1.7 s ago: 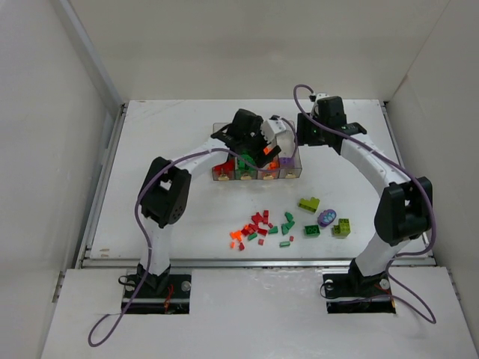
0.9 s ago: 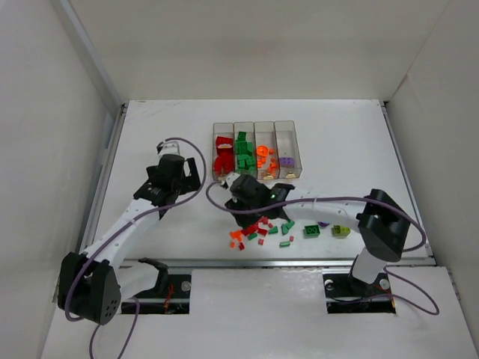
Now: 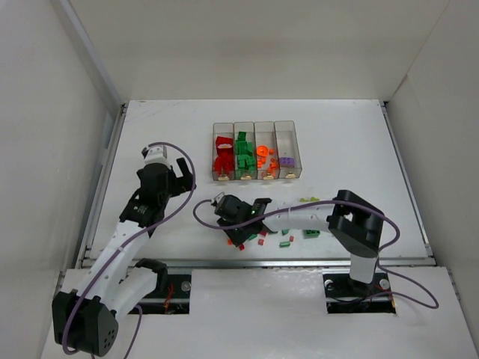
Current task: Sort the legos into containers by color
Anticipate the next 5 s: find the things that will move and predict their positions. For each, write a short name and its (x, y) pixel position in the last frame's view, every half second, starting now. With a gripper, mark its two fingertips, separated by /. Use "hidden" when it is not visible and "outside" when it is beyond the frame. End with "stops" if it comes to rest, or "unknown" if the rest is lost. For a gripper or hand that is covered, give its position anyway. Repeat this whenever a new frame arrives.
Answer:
robot's left gripper: (164, 182)/(191, 175) (166, 181)/(193, 176) (170, 177)/(198, 177) (199, 163)/(212, 186) (234, 211)/(220, 231) (235, 228)/(220, 238) (236, 230)/(222, 239) (231, 244)/(222, 248) (227, 245)/(224, 247) (256, 194)/(254, 197) (271, 156)/(272, 160)
robot's right gripper: (233, 241)/(238, 237) (232, 240)/(236, 235) (236, 238)/(236, 238) (253, 163)/(254, 163) (265, 155)/(272, 154) (265, 153)/(272, 152) (264, 158)/(275, 155) (269, 161)/(280, 159) (270, 165)/(282, 162) (287, 144)/(299, 144) (289, 143)/(301, 143)

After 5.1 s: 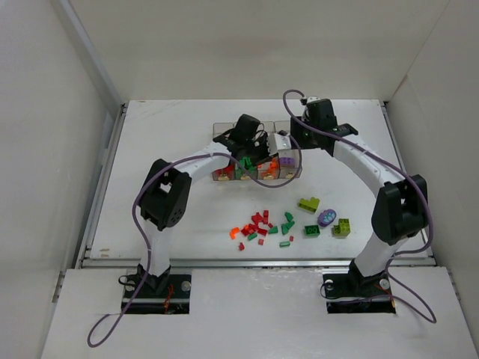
small orange lego: hidden (268, 153) hidden (269, 170) (269, 170) (269, 170) hidden (269, 170) stops
orange lego brick: (235, 230) (235, 230) (235, 230) hidden hidden hidden hidden (269, 160) stops
robot's left gripper: (271, 155)/(272, 160) (266, 137)/(273, 161) (184, 144)/(209, 149) (166, 181)/(191, 175) (164, 182)/(188, 175) (164, 182)/(188, 175) (173, 165)/(198, 172) (226, 184)/(222, 210) (245, 205)/(229, 227) (241, 232)/(230, 238) (235, 238)/(231, 241)
robot's right gripper: (289, 144)/(301, 143) (289, 145)/(301, 144) (253, 190)/(265, 183) (233, 236)/(242, 222) (234, 232)/(241, 220) (232, 228)/(232, 227) (251, 179)/(252, 178) (265, 156)/(267, 156) (262, 155)/(273, 154) (266, 144)/(279, 143) (270, 152)/(282, 150)

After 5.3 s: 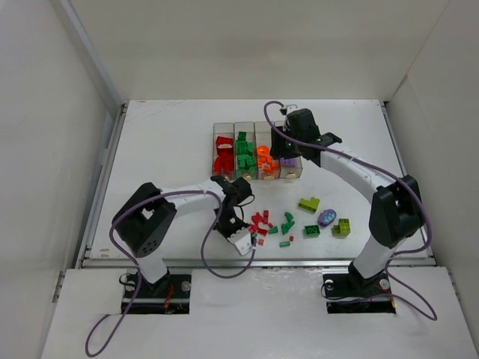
small red lego: hidden hidden (241, 246) (241, 246) (241, 246) (241, 246) (241, 246) (239, 256) (237, 264) stops
long red lego brick: (262, 232) (262, 232) (262, 232) (262, 232) (262, 232) (262, 232) (262, 232) (272, 244) (282, 261) (284, 265) (284, 266)
red lego brick: hidden hidden (246, 233) (246, 233) (246, 233) (246, 233) (247, 234) (241, 239) (235, 242) stops
red sloped lego: (255, 219) (255, 219) (255, 219) (255, 219) (255, 219) hidden hidden hidden hidden hidden (244, 191)
small red lego: (254, 227) (254, 227) (254, 227) (254, 227) (254, 227) (254, 227) (255, 228) (261, 232) (268, 235) stops
thin green lego: (284, 244) (284, 244) (284, 244) (284, 244) (284, 244) (284, 244) (284, 244) (289, 246) (294, 249) stops
robot's left gripper: (233, 241)/(231, 242) (247, 206)/(246, 208) (271, 151)/(272, 153) (263, 134)/(273, 156) (189, 135)/(214, 150) (194, 181)/(218, 189) (189, 183)/(215, 188) stops
robot's right gripper: (271, 153)/(283, 151) (282, 148)/(295, 147) (293, 143)/(306, 143) (295, 144)/(309, 144) (261, 188)/(273, 180) (241, 221)/(248, 215) (240, 229)/(248, 222) (242, 229)/(245, 226) (241, 224)/(241, 224) (239, 215)/(239, 215) (249, 179)/(249, 179)

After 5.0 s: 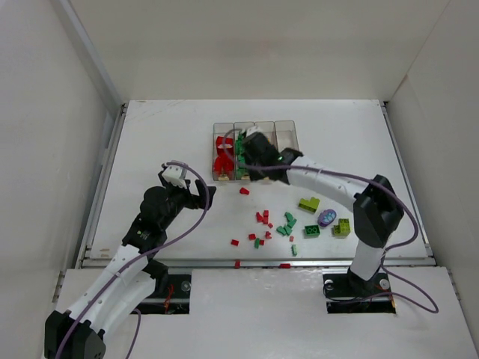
red lego brick: (235, 242) (235, 242) (235, 242) hidden hidden hidden hidden hidden hidden (226, 141) (225, 140)
robot's left gripper: (190, 180)/(215, 186) (196, 180)/(220, 194) (223, 199)/(218, 226) (236, 234)/(220, 248) (243, 234)/(232, 243) (242, 243)/(234, 249) (240, 243)/(238, 245) (236, 201)/(235, 205) (224, 135)/(227, 137) (213, 125)/(231, 142) (193, 133)/(217, 145)
robot's right gripper: (253, 172)/(253, 172) (263, 143)/(271, 141) (262, 150)/(276, 146) (265, 180)/(279, 175) (264, 180)/(278, 176) (265, 185)/(279, 180) (266, 183)/(279, 178) (271, 178)/(285, 174) (271, 167)/(286, 164) (271, 183)/(295, 178) (271, 251)/(296, 249)

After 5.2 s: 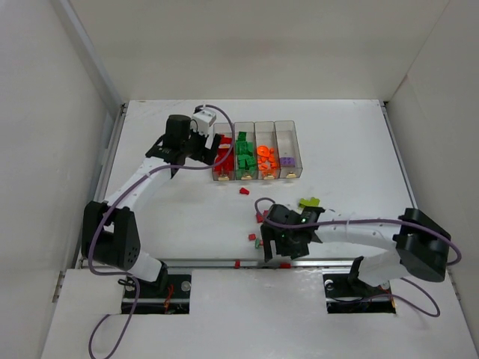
long red lego brick: (284, 266) (282, 266) (276, 265) (273, 263) (273, 264) (274, 265) (270, 265) (266, 265) (262, 263) stops
robot's left gripper: (193, 142)/(216, 153) (191, 147)/(215, 158) (191, 147)/(215, 158) (190, 148)/(214, 160) (190, 149)/(214, 161) (190, 150)/(213, 162) (190, 150)/(213, 162) (189, 150)/(213, 163) (189, 151)/(213, 164) stops
robot's right gripper: (266, 260)/(290, 258) (271, 267)/(286, 267) (277, 267)/(280, 267) (276, 254)/(276, 254) (270, 260)/(280, 258) (271, 267)/(283, 265) (271, 267)/(276, 266) (270, 266)/(270, 266) (264, 257)/(264, 257) (256, 261)/(268, 257) (254, 266)/(271, 262)

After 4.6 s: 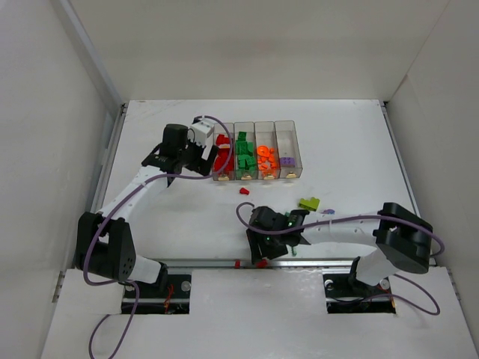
robot's left gripper: (189, 152)/(212, 165) (184, 155)/(209, 166) (176, 160)/(204, 163) (181, 161)/(210, 165) (176, 161)/(205, 163) (176, 160)/(205, 162) (176, 160)/(205, 162) (176, 160)/(205, 162) (162, 158)/(192, 156) (156, 165)/(185, 163) (172, 166)/(199, 169)
robot's right gripper: (253, 261)/(268, 257) (256, 266)/(273, 263) (255, 265)/(273, 263) (246, 265)/(261, 264) (249, 265)/(258, 265) (249, 265)/(258, 265) (259, 263)/(268, 264) (254, 239)/(263, 241) (235, 159)/(243, 159) (223, 147)/(232, 145) (222, 150)/(237, 147)

